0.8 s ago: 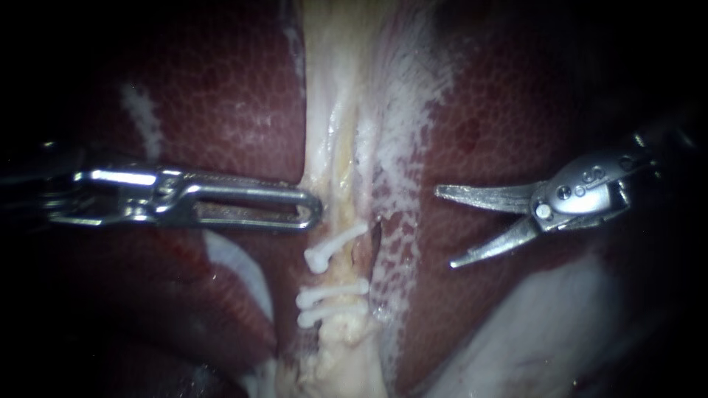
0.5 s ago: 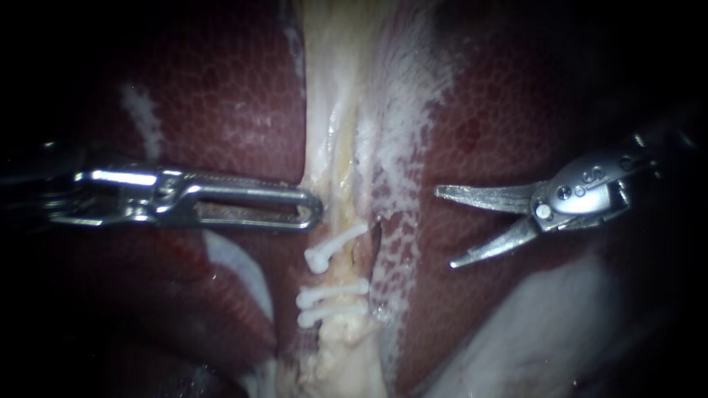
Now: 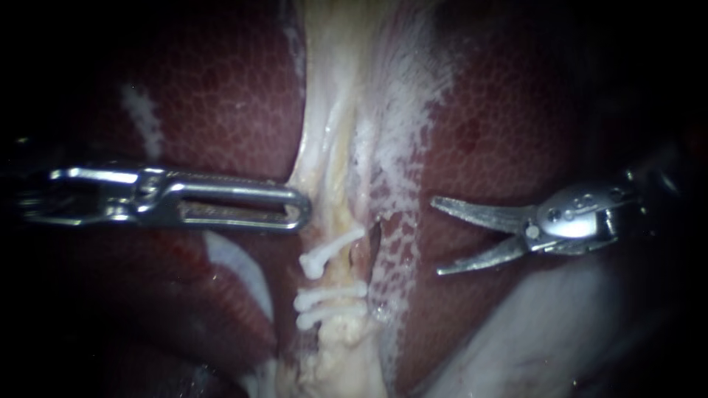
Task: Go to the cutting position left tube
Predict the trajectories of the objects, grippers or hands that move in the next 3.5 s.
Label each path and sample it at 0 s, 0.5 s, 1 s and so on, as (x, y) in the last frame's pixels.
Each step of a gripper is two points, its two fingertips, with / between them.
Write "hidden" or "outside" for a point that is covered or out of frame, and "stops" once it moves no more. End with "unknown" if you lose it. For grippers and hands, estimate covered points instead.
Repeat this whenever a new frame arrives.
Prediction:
yellowish duct with white clips: (334, 238) (311, 239) (302, 238) (299, 237) stops
left gripper: (309, 209)/(305, 214) (275, 190)/(272, 197) (268, 187)/(264, 193) (263, 185)/(260, 191) (259, 184)/(255, 188) stops
right gripper: (431, 201)/(437, 272) (395, 240)/(407, 307) (345, 255)/(361, 316) (331, 258)/(337, 311) (316, 261)/(313, 305) (305, 265)/(300, 305) (295, 269)/(289, 306) (285, 273)/(278, 307)

